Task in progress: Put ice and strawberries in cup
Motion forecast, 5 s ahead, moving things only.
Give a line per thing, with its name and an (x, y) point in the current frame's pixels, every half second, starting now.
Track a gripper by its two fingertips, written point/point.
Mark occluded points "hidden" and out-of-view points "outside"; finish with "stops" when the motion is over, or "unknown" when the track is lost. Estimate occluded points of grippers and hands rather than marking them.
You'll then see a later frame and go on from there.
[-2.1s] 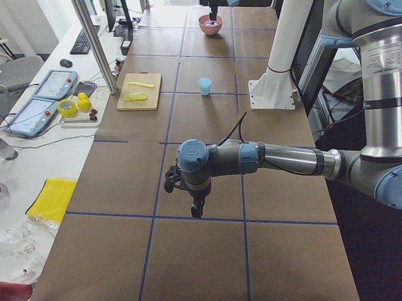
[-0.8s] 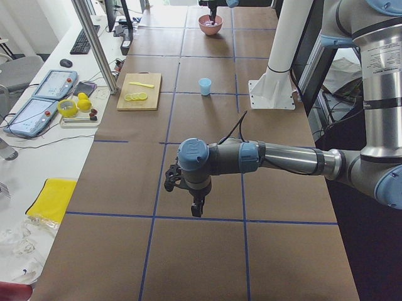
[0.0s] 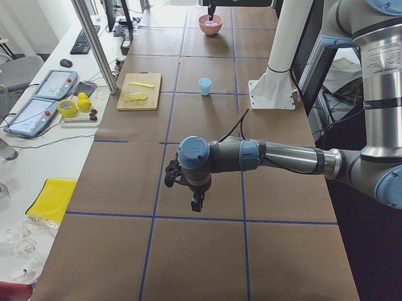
clear ice cube: (210, 19) (208, 38) (206, 56) (204, 75) hidden hidden hidden hidden hidden hidden hidden
left gripper: (197, 211)/(200, 203) (198, 211)/(201, 203) (199, 210)/(203, 202) (201, 209)/(204, 201) (201, 209)/(204, 201) (201, 209)/(204, 201) (201, 209)/(204, 201) (201, 209)/(204, 201) (202, 209)/(205, 201) (203, 209)/(206, 201) (205, 209)/(207, 201)
right gripper: (210, 20)/(212, 19) (207, 39)/(210, 37) (205, 57)/(208, 56) (202, 75)/(206, 74) (202, 78)/(207, 76) (202, 80)/(208, 77) (202, 81)/(209, 78) (201, 66)/(207, 62) (200, 47)/(205, 43) (204, 31)/(208, 29) (209, 18)/(211, 17)

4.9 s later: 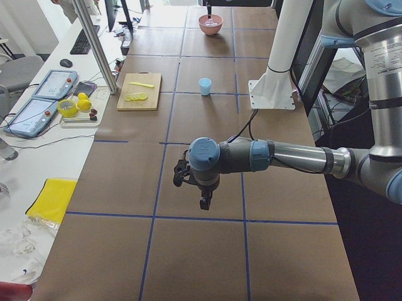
clear ice cube: (212, 22) (212, 22) (212, 22) (212, 22) (212, 22) (212, 22) (212, 22) (212, 18) (212, 32) (212, 47) (208, 70)
right gripper: (209, 18)/(210, 17) (209, 19)/(212, 18) (210, 19)/(213, 18) (211, 21)/(213, 20) (211, 22)/(213, 21) (211, 23)/(214, 21) (211, 22)/(213, 21) (210, 19)/(213, 18) (211, 33)/(213, 32) (211, 48)/(213, 46) (207, 71)/(210, 69)

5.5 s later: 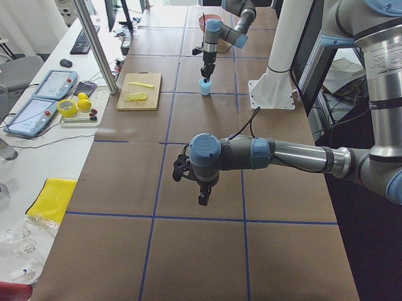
right gripper: (204, 82)/(207, 81) (204, 83)/(208, 81) (202, 82)/(207, 79) (200, 75)/(206, 72) (203, 56)/(208, 54) (206, 37)/(210, 35) (209, 20)/(212, 18) (208, 21)/(211, 19) stops

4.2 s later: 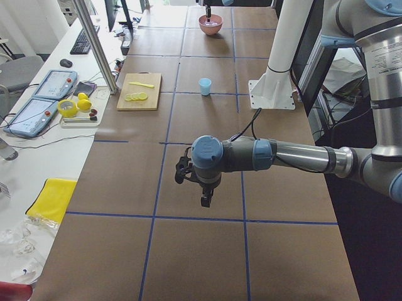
clear ice cube: (207, 23) (207, 23) (207, 23) (207, 23) (207, 23) (207, 23) (206, 21) (204, 19) (204, 43) (202, 63) (200, 73)
right gripper: (207, 22)/(210, 21) (207, 23)/(209, 22) (206, 24)/(209, 22) (206, 24)/(209, 23) (206, 24)/(209, 23) (206, 23)/(209, 22) (205, 22)/(207, 21) (204, 20)/(206, 19) (203, 44)/(206, 42) (200, 64)/(204, 63) (199, 75)/(203, 73)

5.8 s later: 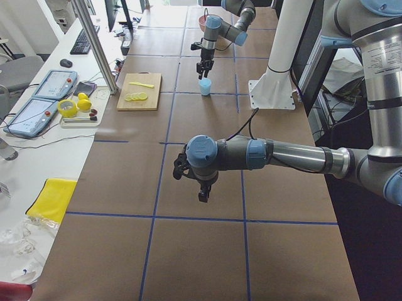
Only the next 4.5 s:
red strawberry: hidden hidden hidden hidden hidden hidden hidden (201, 170) (201, 163) (202, 155)
left gripper: (203, 201)/(206, 193) (203, 201)/(206, 193) (202, 194)/(205, 187) (201, 186)/(204, 181) (199, 182)/(201, 174) (197, 181)/(200, 173) (196, 181)/(199, 173) (195, 178)/(199, 171) (196, 168)/(200, 163) (198, 159)/(202, 155)
right gripper: (200, 80)/(205, 78) (200, 78)/(207, 76) (199, 55)/(207, 53) (199, 32)/(207, 29) (203, 17)/(207, 14) (204, 13)/(208, 10) stops

